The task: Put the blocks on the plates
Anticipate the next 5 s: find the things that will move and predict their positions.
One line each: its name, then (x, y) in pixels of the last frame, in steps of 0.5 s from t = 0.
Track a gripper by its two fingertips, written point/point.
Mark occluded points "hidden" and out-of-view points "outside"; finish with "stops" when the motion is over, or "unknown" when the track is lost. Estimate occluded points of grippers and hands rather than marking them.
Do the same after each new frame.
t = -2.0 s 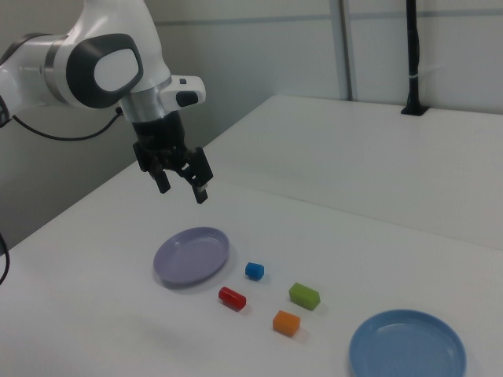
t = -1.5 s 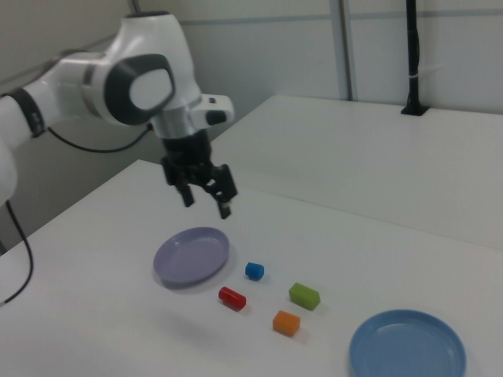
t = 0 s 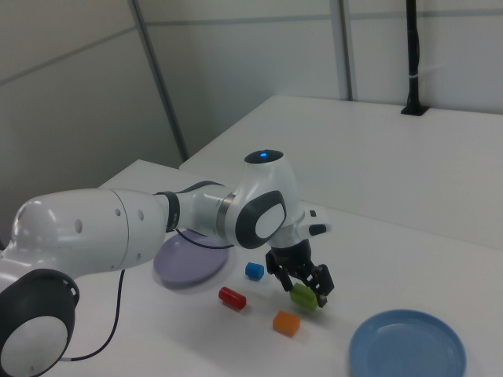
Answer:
green rectangular block: (304, 296) (307, 297) (308, 298) (309, 298) (342, 316) (376, 335) (377, 346) (379, 357) stops
gripper: (322, 304)/(291, 291) (323, 307)/(292, 294) (324, 305)/(293, 292) (322, 308)/(299, 298) (339, 298)/(316, 286) (398, 356)/(370, 337) (404, 360)/(372, 338) (392, 332)/(354, 310) (316, 318)/(280, 303) (305, 331)/(271, 318) (298, 329)/(278, 321)

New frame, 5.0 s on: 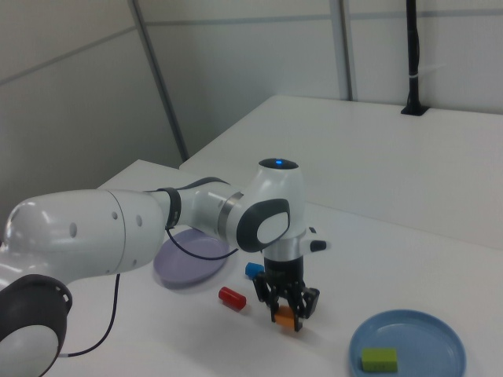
orange rectangular block: (287, 318) (342, 320) (387, 324) (394, 331) (401, 339) stops
small blue block: (255, 271) (255, 271) (255, 271) (255, 271) (255, 271) (255, 271) (255, 271) (255, 271) (255, 270) (254, 268) (248, 258)
gripper: (298, 329)/(278, 321) (350, 326)/(328, 315) (406, 341)/(383, 329) (420, 350)/(387, 331) (367, 280)/(334, 261) (291, 265)/(262, 252) (269, 278)/(237, 270) (265, 281)/(245, 276) (262, 265)/(248, 263) (263, 268)/(246, 266) (257, 264)/(243, 263)

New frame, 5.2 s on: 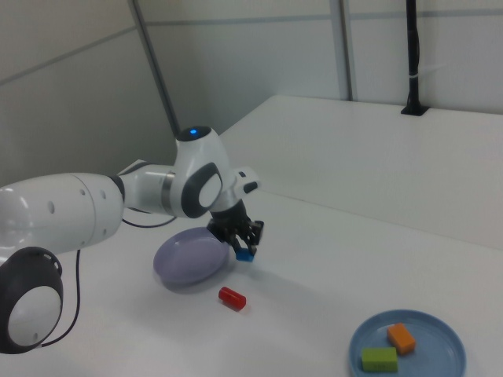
small blue block: (245, 254) (234, 253) (224, 251) (213, 250) hidden hidden hidden hidden hidden hidden hidden
gripper: (253, 253)/(240, 252) (214, 238)/(201, 236) (216, 238)/(196, 235) (238, 255)/(211, 249) (255, 292)/(222, 287) (253, 297)/(219, 293) (252, 297)/(220, 292) (248, 300)/(215, 296) (247, 301)/(214, 296) (241, 310)/(216, 297) (237, 312)/(221, 302)

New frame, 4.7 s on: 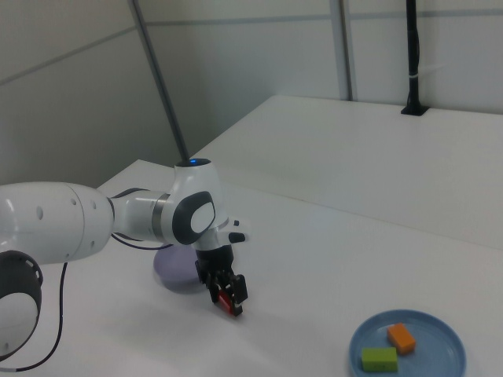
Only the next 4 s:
red cylinder block: (228, 303) (233, 282) (207, 269) (181, 259) (185, 260) (185, 262) (183, 265) (180, 270) (179, 272)
gripper: (238, 313)/(218, 301) (242, 303)/(225, 293) (213, 262)/(192, 258) (195, 268)/(173, 266) (201, 257)/(171, 256) (221, 242)/(190, 238) (215, 228)/(188, 217) (226, 221)/(197, 206) (226, 224)/(197, 210)

